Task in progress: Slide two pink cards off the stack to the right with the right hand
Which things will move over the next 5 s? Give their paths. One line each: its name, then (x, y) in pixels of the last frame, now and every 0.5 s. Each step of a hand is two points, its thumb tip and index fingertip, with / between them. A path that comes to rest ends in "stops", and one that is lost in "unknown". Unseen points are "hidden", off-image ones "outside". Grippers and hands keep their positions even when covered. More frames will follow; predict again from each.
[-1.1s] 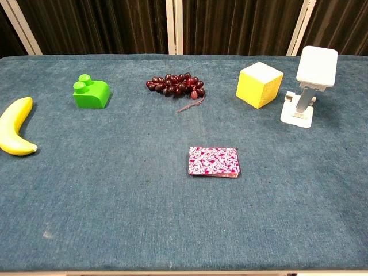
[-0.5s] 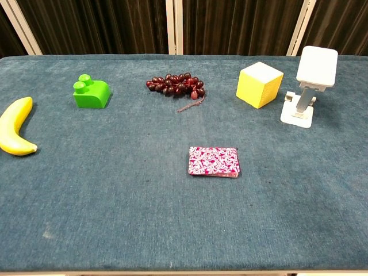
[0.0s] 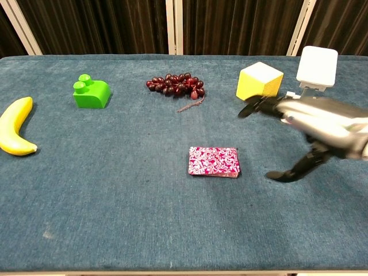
pink patterned card: (214, 160) (214, 160) (214, 161) (214, 162) (215, 160) (233, 150) (290, 170) (323, 204) stops
right robot hand: (268, 175)/(240, 116) (231, 182)/(212, 138) (224, 180)/(208, 143) (222, 178)/(207, 149) (222, 175)/(208, 147) (241, 165)/(225, 137) (301, 186)/(277, 155) (336, 217)/(302, 180) (307, 187)/(269, 133) (231, 182)/(211, 136) (218, 179)/(203, 143)

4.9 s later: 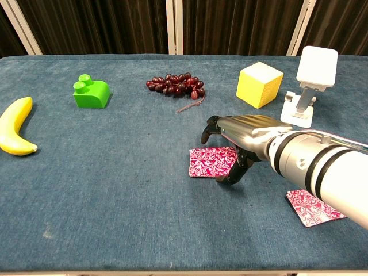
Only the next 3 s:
pink patterned card: (214, 162) (214, 162) (215, 162) (220, 151) (274, 150) (284, 154) (283, 157)
right robot hand: (218, 179)/(203, 142) (219, 179)/(205, 147) (219, 178)/(207, 149) (224, 167)/(211, 138) (279, 165)/(263, 136) (295, 170)/(272, 134) (319, 141)/(292, 83)

